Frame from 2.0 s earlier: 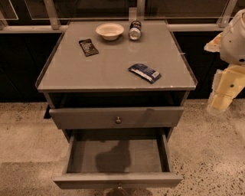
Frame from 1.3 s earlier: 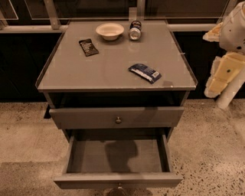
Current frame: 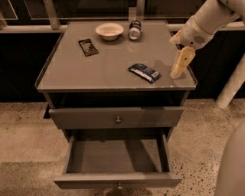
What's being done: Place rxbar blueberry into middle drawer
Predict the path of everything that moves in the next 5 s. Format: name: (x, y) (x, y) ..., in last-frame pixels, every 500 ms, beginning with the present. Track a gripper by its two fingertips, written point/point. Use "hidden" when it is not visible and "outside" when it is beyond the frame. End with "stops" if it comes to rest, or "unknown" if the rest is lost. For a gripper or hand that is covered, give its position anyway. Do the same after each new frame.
robot gripper: (174, 77)/(170, 41) (162, 76)/(159, 43) (151, 77)/(150, 47) (150, 80)/(151, 52) (149, 83)/(151, 58) (147, 84)/(151, 61) (146, 84)/(151, 61) (146, 81)/(149, 63) (146, 75)/(147, 67) (146, 75)/(147, 67) (148, 76)/(149, 68)

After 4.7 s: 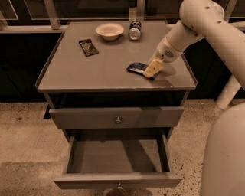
blue rxbar blueberry bar: (143, 70) (145, 72) (147, 74) (151, 74) (162, 87) (161, 89) (161, 108) (160, 124) (159, 134) (155, 146) (145, 156)
robot gripper: (146, 75)/(147, 67) (148, 77)/(150, 68) (151, 79)/(152, 70) (156, 81)/(157, 70) (167, 97)/(169, 84) (167, 99)/(169, 86) (165, 118)/(168, 105) (163, 135)/(167, 123) (162, 144)/(167, 133) (157, 156)/(162, 146) (148, 164)/(152, 155)

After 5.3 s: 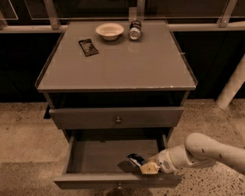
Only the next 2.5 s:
blue rxbar blueberry bar: (139, 162) (133, 160) (132, 159) (130, 161) (129, 163) (128, 165)
robot gripper: (142, 170)/(146, 161) (136, 168)/(140, 160) (134, 166)/(139, 158) (133, 167)/(137, 159) (133, 169)/(136, 159) (132, 170)/(135, 159)

